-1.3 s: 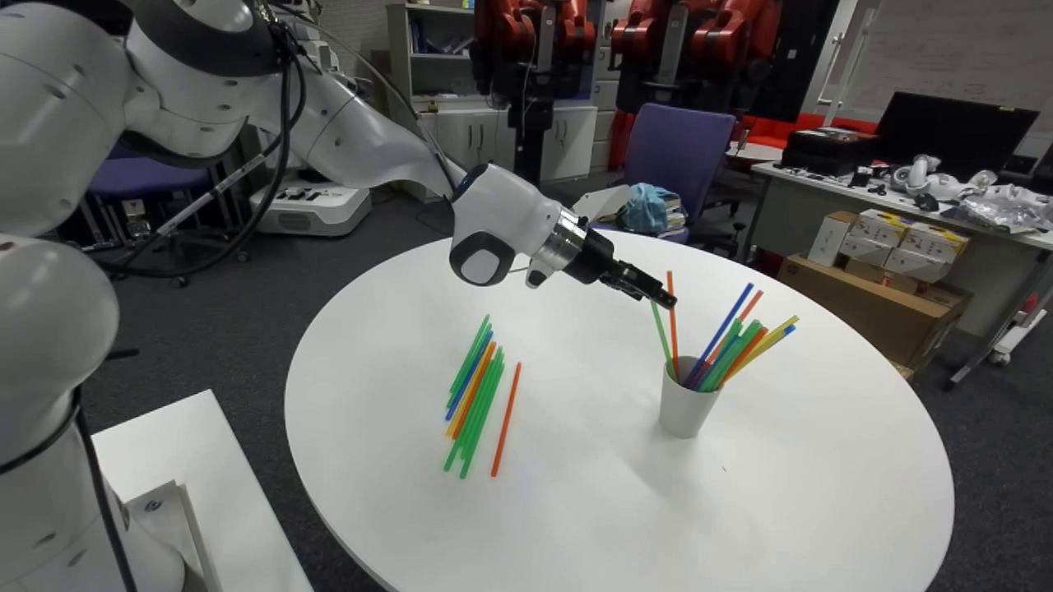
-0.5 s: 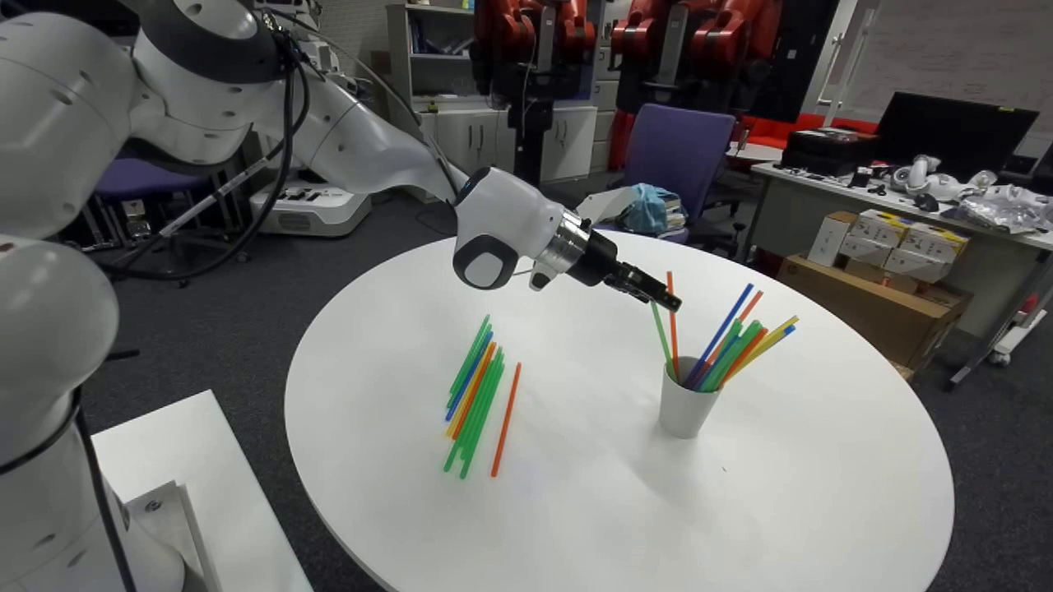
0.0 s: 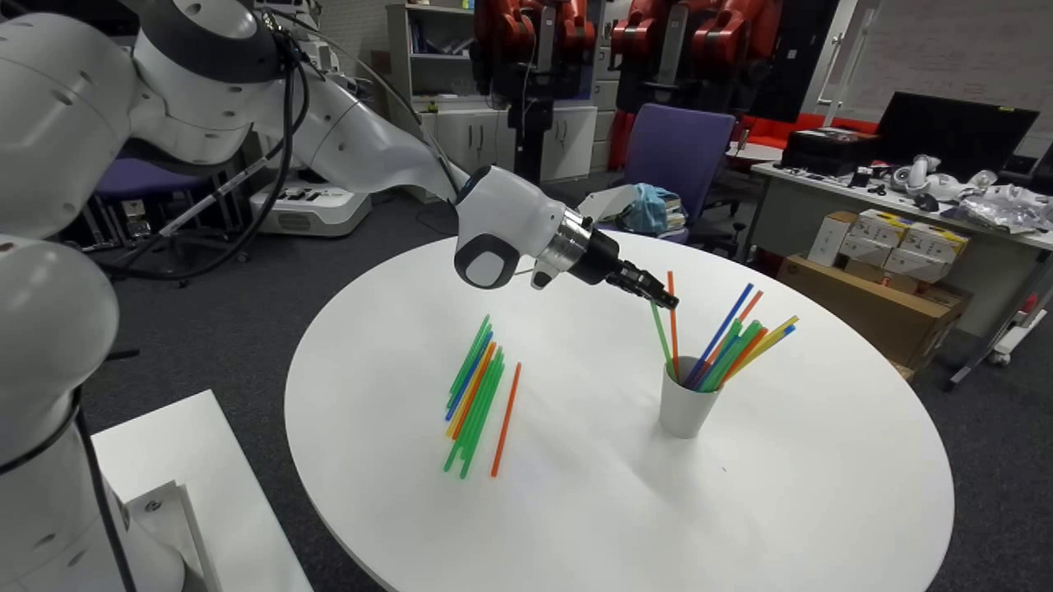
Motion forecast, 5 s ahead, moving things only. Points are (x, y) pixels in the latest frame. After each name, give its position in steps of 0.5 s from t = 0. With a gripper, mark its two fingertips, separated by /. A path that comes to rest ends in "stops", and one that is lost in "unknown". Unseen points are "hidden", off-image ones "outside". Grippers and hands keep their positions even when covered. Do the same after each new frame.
green straw: (668, 359) (675, 352) (683, 346) (688, 339) (675, 313) (639, 307) (598, 318) (583, 380) (594, 407) (595, 420) (590, 423)
gripper: (664, 300)/(675, 303) (671, 303)/(671, 303) (679, 293)/(680, 293) (699, 282)/(699, 282) (693, 263)/(693, 263) (695, 222)/(695, 222) (628, 266)/(629, 266) (604, 328)/(604, 328) (598, 355)/(599, 355) (584, 350)/(613, 351) (577, 337)/(626, 343)

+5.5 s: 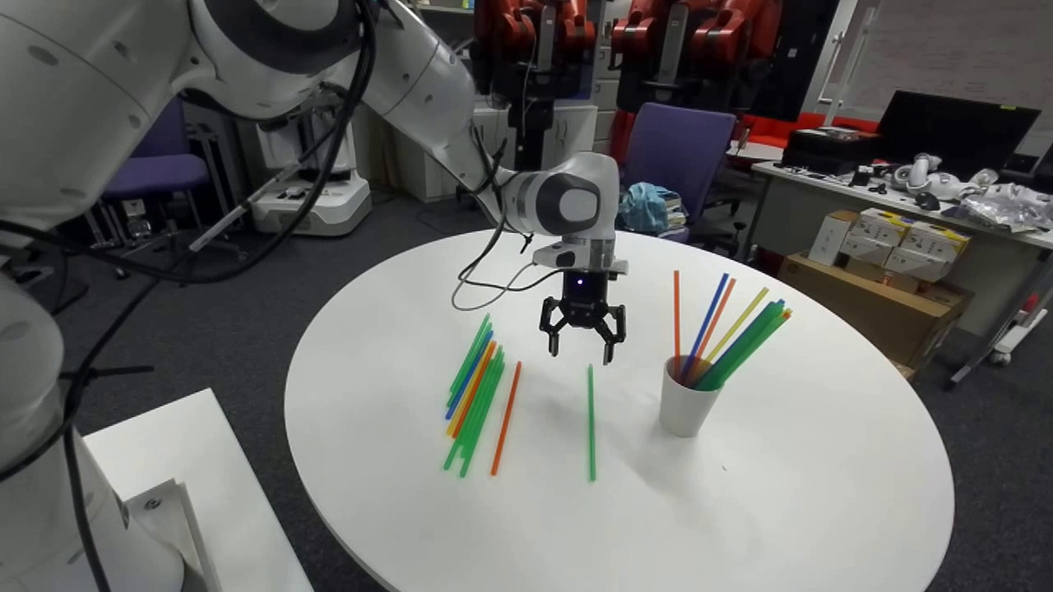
green straw: (591, 423) (589, 423) (591, 423) (591, 423) (591, 423) (591, 423) (588, 422) (575, 418) (554, 413) (541, 414) (528, 414)
gripper: (558, 356)/(605, 364) (571, 370)/(618, 373) (569, 372)/(616, 375) (564, 374)/(610, 379) (572, 391)/(620, 404) (569, 399)/(617, 418) (553, 397)/(599, 418) (536, 391)/(580, 411) (510, 382)/(553, 403) (499, 380)/(539, 406) (489, 388)/(530, 415)

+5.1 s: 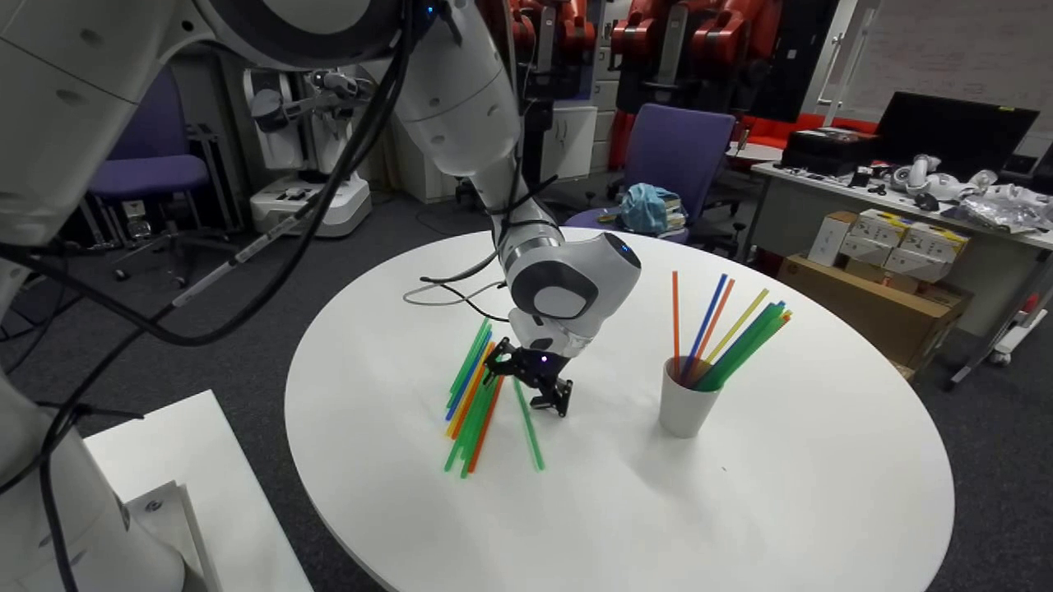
green straw: (526, 414) (519, 415) (518, 416) (518, 416) (518, 416) (517, 416) (512, 415) (507, 414) (501, 412) (495, 410) (492, 409)
gripper: (488, 389)/(529, 416) (480, 385)/(523, 412) (471, 379)/(515, 406) (483, 387)/(529, 411) (490, 396)/(537, 422) (490, 413)/(537, 442) (480, 417)/(527, 446) (461, 413)/(508, 440) (444, 410)/(491, 435) (454, 415)/(503, 435) (448, 435)/(504, 455)

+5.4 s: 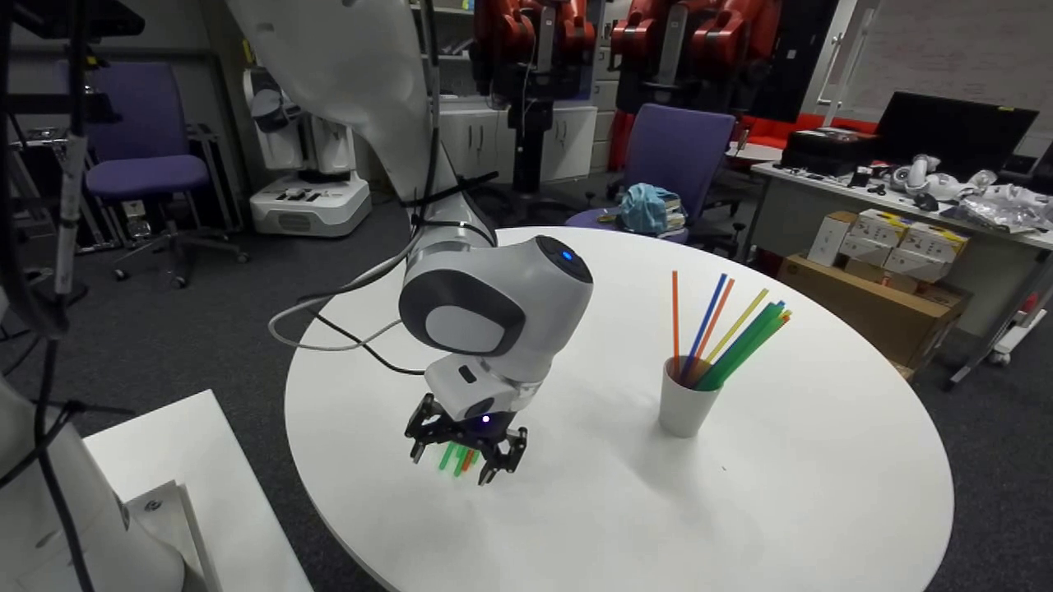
gripper: (420, 460)/(481, 480) (389, 455)/(448, 475) (384, 457)/(442, 477) (390, 462)/(448, 481) (397, 459)/(455, 476) (401, 457)/(457, 473) (405, 457)/(462, 471) (417, 466)/(476, 480) (424, 466)/(483, 481) (430, 457)/(486, 472) (427, 447)/(482, 462)

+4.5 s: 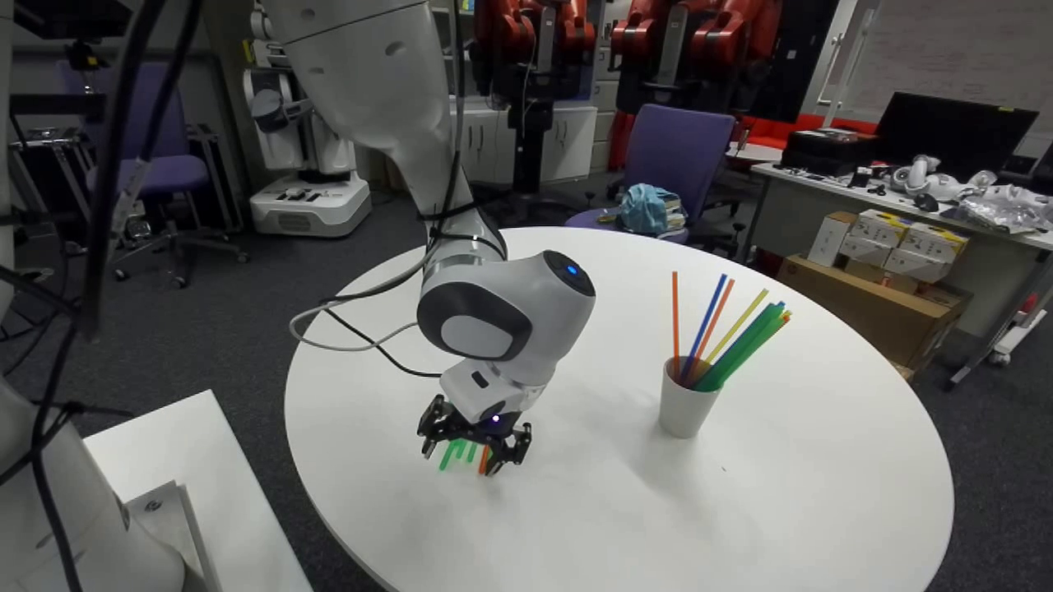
gripper: (429, 456)/(486, 471) (427, 447)/(482, 462) (423, 441)/(478, 455) (423, 433)/(476, 446) (426, 431)/(479, 443) (433, 432)/(486, 443) (438, 438)/(495, 448) (409, 469)/(469, 479) (398, 467)/(458, 478) (399, 463)/(458, 473) (403, 447)/(460, 458)

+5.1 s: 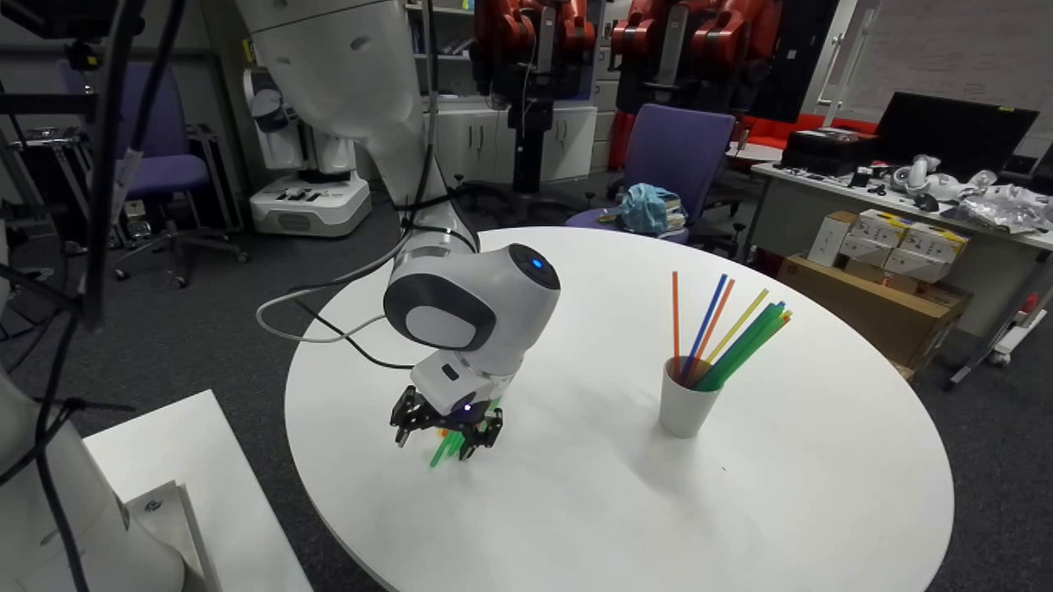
gripper: (403, 445)/(459, 456) (406, 435)/(461, 447) (407, 437)/(462, 448) (404, 469)/(464, 479) (366, 486)/(428, 496) (364, 471)/(424, 481) (377, 449)/(435, 461) (385, 441)/(442, 455) (379, 444)/(435, 458) stops

